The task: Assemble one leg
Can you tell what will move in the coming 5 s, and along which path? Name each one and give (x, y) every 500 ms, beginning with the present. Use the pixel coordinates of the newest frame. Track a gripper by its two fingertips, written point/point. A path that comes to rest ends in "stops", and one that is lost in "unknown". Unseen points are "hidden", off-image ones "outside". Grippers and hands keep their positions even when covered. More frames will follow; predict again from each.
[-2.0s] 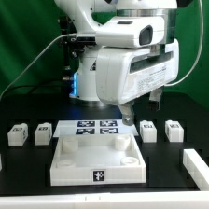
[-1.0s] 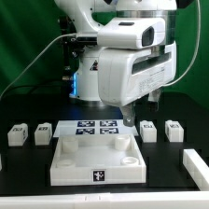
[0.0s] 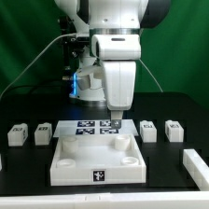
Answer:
white square tabletop: (98, 161) (98, 161) (98, 161) (98, 161) (98, 161) (98, 161) (116, 168) (139, 173) (149, 175) (152, 176) (152, 176)
gripper: (116, 126)/(112, 117) (105, 134)/(101, 124) (96, 147)/(95, 135) (95, 146)/(94, 139) (95, 143)/(95, 142) (95, 143)/(95, 142) (111, 146)/(111, 145) (130, 155)/(130, 153) (140, 157)/(140, 156) (140, 159)/(139, 155) (142, 164)/(137, 150)

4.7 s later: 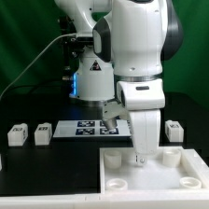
gripper: (142, 163)/(137, 151) (142, 165)/(137, 150) (142, 164)/(137, 149) (159, 139)/(167, 128) (162, 136)/(187, 128) (170, 133)/(200, 128) (167, 131)/(196, 127) (168, 128)/(197, 127) (167, 129)/(196, 128) (165, 132)/(193, 131) (166, 133)/(193, 132)

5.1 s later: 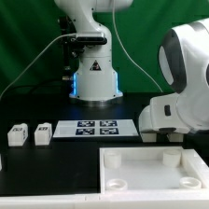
white table leg with tags: (174, 131) (176, 131) (177, 131) (179, 121) (182, 97) (186, 84) (191, 86) (192, 83) (198, 91) (201, 119) (196, 133)
gripper: (168, 133)/(190, 133) (173, 133)/(185, 133) (173, 133)/(185, 133) (176, 125)/(189, 124) (174, 95)/(189, 94) (183, 78)/(200, 76) (179, 81)/(196, 79) (184, 67)/(205, 65) (191, 80)/outside (196, 111)/outside (185, 120)/(204, 118)

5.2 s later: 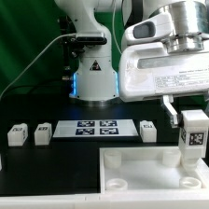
white table leg with tags: (193, 138) (194, 144) (194, 150) (194, 156) (191, 162) stops
gripper: (184, 126)/(204, 124) (187, 139)/(207, 137) (185, 142)/(205, 140) (184, 142)/(203, 140) (183, 150)/(201, 148) (182, 152)/(201, 150) (171, 153)/outside (171, 153)/outside (167, 136)/(207, 132) (169, 120)/outside (171, 127)/outside

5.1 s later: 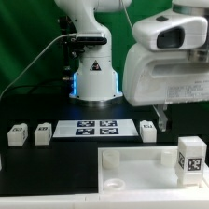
gripper: (171, 129)/outside (171, 151)/outside (178, 155)/(204, 152) (181, 154)/(202, 156) (181, 155)/(202, 158) (181, 155)/(202, 158) (180, 153)/(199, 159) (181, 153)/(196, 160) (181, 153)/(196, 160) (186, 151)/(195, 159) (192, 150)/(197, 160)

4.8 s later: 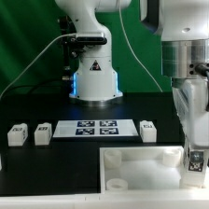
gripper: (193, 151)/(196, 159) (189, 147)/(204, 163) (179, 148)/outside (174, 152)/outside (186, 153)/(206, 157) (190, 153)/(198, 160) (197, 154)/(200, 161) (191, 150)/outside (181, 154)/outside (171, 158)/outside (184, 158)/(204, 161)

